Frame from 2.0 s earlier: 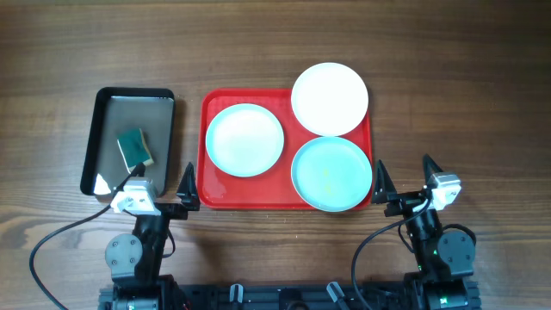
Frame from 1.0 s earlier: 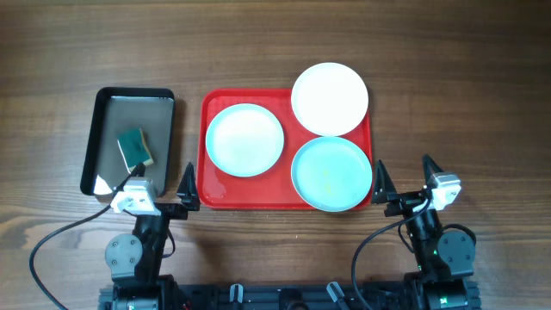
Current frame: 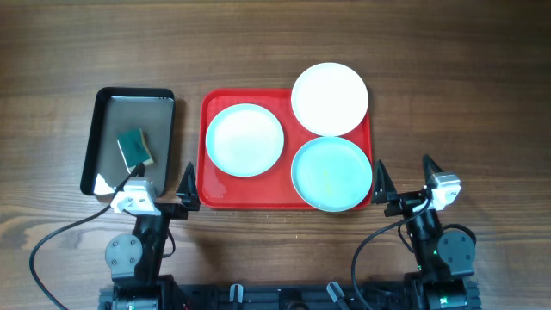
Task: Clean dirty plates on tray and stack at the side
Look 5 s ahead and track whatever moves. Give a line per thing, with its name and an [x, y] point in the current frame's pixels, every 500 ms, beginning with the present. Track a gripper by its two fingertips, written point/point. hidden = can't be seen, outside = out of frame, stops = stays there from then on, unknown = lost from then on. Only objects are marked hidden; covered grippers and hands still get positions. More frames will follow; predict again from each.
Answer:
robot's left gripper: [144, 163]/[188, 165] [144, 163]/[188, 164] [128, 148]/[176, 146] [125, 127]/[172, 114] [116, 126]/[157, 107] [100, 130]/[143, 106] [104, 130]/[145, 108] [111, 139]/[129, 127] [133, 159]/[148, 151] [127, 146]/[142, 137] [133, 149]/[143, 143]
robot's right gripper: [380, 161]/[423, 156] [379, 161]/[421, 156] [374, 125]/[419, 116] [353, 83]/[395, 76] [277, 111]/[301, 110] [276, 129]/[286, 130] [278, 135]/[278, 135] stops

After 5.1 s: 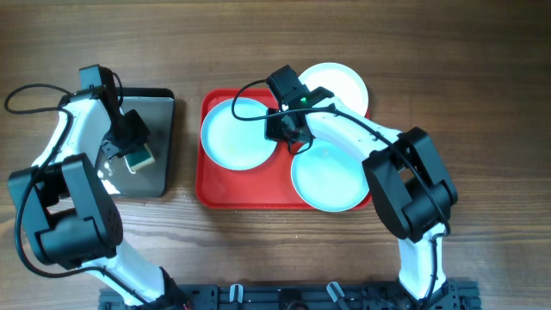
light blue plate: [239, 133] [239, 133] [239, 133] [240, 131] [240, 134] [239, 136] [238, 135] [237, 131] [234, 140] [228, 142] [228, 140]
white plate: [330, 99] [330, 99] [330, 99] [330, 99] [330, 99] [330, 99] [329, 99] [327, 99] [325, 99] [319, 98] [319, 98]
green and yellow sponge: [136, 151] [136, 151] [137, 154] [150, 130] [192, 137] [225, 143] [221, 142] [231, 126] [234, 140] [215, 141] [244, 138]
robot's left gripper: [133, 149]/[142, 143] [134, 152]/[142, 147] [139, 151]/[140, 151] [151, 122]/[151, 122] [216, 122]/[216, 122] [247, 138]/[247, 138] [211, 141]/[211, 141] [236, 115]/[236, 115] [233, 131]/[233, 131] [221, 143]/[221, 143] [236, 132]/[236, 132]
robot's right gripper: [276, 134]/[276, 134] [276, 134]/[276, 134] [276, 134]/[276, 134] [277, 133]/[277, 133] [275, 136]/[275, 136] [275, 136]/[276, 136] [273, 136]/[274, 137] [272, 139]/[272, 139] [270, 140]/[270, 140] [266, 140]/[266, 140] [265, 140]/[265, 140]

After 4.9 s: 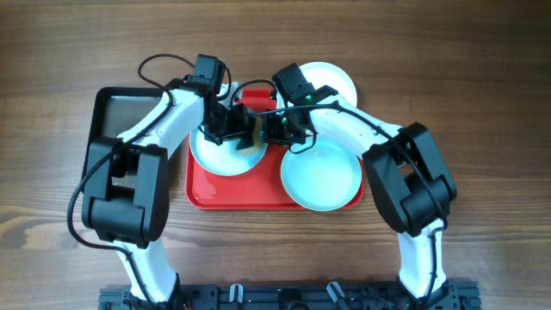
light blue plate: [228, 139] [228, 142] [231, 140] [233, 140] [240, 124] [253, 107] [255, 110] [251, 126] [295, 131] [350, 132] [405, 134]
green and yellow sponge: [250, 136] [220, 147] [227, 142] [166, 126] [146, 135] stops
robot's left gripper: [246, 134]/[246, 134] [221, 142]/[221, 142] [242, 131]/[242, 131] [170, 95]/[170, 95] [141, 126]/[142, 126] [143, 127]/[143, 127] [143, 127]/[143, 127] [143, 126]/[143, 126] stops
robot's right gripper: [265, 140]/[265, 140] [265, 140]/[265, 140] [266, 139]/[266, 139] [266, 141]/[267, 141] [278, 115]/[278, 115] [275, 100]/[275, 100] [279, 96]/[279, 96] [271, 124]/[272, 123] [408, 108]/[408, 108] [435, 149]/[443, 155] [403, 134]/[412, 138]

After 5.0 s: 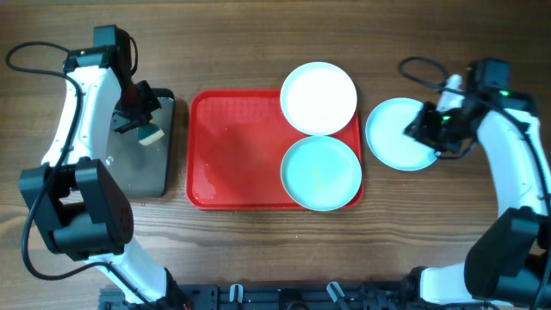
mint green plate: [321, 173] [321, 173] [322, 176] [287, 168] [239, 154] [238, 155] [234, 155] [232, 157] [232, 158] [228, 158] [229, 153]
green and yellow sponge: [149, 133] [149, 133] [149, 133] [149, 133] [149, 133] [149, 130] [172, 120] [220, 151] [235, 164] [231, 165] [218, 151]
robot's left gripper: [145, 122]/[145, 122] [145, 122]/[145, 122] [145, 122]/[145, 122] [145, 122]/[145, 122] [145, 122]/[145, 122] [144, 119]/[144, 119] [172, 111]/[172, 111] [220, 143]/[220, 143] [242, 162]/[242, 162] [215, 171]/[215, 171] [216, 134]/[216, 134]
robot's right gripper: [403, 134]/[412, 138] [358, 177]/[367, 179] [361, 181]/[361, 181] [306, 155]/[307, 155] [274, 157]/[280, 158] [271, 146]/[281, 146] [271, 150]/[271, 150] [267, 152]/[268, 152] [267, 152]/[267, 152] [264, 155]/[264, 155] [269, 150]/[269, 150]

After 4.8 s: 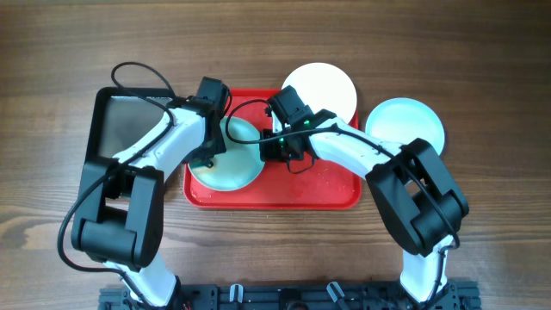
mint green plate: [226, 154] [233, 151] [231, 155] [229, 159] [230, 157] [230, 157] [229, 159] [228, 162] [228, 162] [229, 162] [254, 141]
green and yellow sponge: [207, 155] [236, 146] [224, 150] [212, 154] [246, 156] [219, 161] [209, 164] [207, 166] [201, 168] [154, 146] [146, 148]
robot's left gripper: [199, 153]/[199, 153] [243, 142]/[243, 142] [252, 145]/[252, 145] [204, 146]/[204, 146] [257, 155]/[257, 155] [212, 149]/[212, 149] [250, 159]/[250, 159] [240, 140]/[240, 140] [197, 171]/[197, 171] [152, 128]/[152, 128] [137, 134]/[137, 134]
robot's right gripper: [263, 154]/[264, 154] [269, 150]/[270, 150] [269, 151]/[269, 151] [266, 152]/[266, 152] [267, 154]/[267, 154] [267, 152]/[267, 152] [268, 154]/[268, 154] [268, 154]/[268, 154] [264, 158]/[264, 158] [265, 157]/[265, 157] [293, 127]/[294, 127]

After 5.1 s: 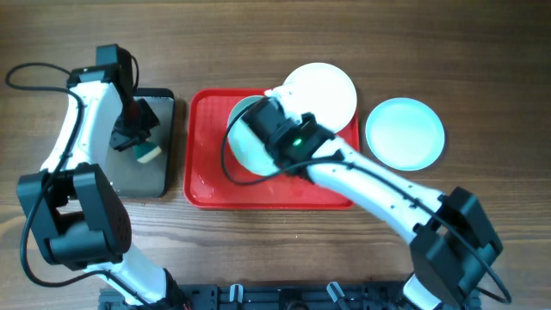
mint green plate: [261, 136] [269, 124] [262, 129] [291, 125] [407, 100] [405, 124] [405, 133] stops
white plate: [319, 99] [319, 99] [319, 99] [319, 99] [319, 99] [319, 99] [319, 99] [304, 110] [281, 130] [261, 151] [256, 145]
robot's left gripper: [141, 141]/[141, 141] [143, 142]/[143, 142] [143, 142]/[143, 142] [145, 142]/[145, 142] [145, 139]/[145, 139] [145, 138]/[145, 138] [145, 137]/[145, 137] [145, 137]/[145, 137] [145, 137]/[145, 137] [145, 136]/[145, 136] [152, 134]/[152, 134]
robot's right gripper: [297, 124]/[297, 124] [295, 114]/[295, 114] [290, 117]/[290, 117] [332, 107]/[333, 107] [448, 135]/[448, 136] [404, 114]/[421, 127] [342, 105]/[356, 114] [340, 126]/[341, 126] [293, 159]/[302, 160] [282, 131]/[291, 127] [292, 140]/[292, 140]

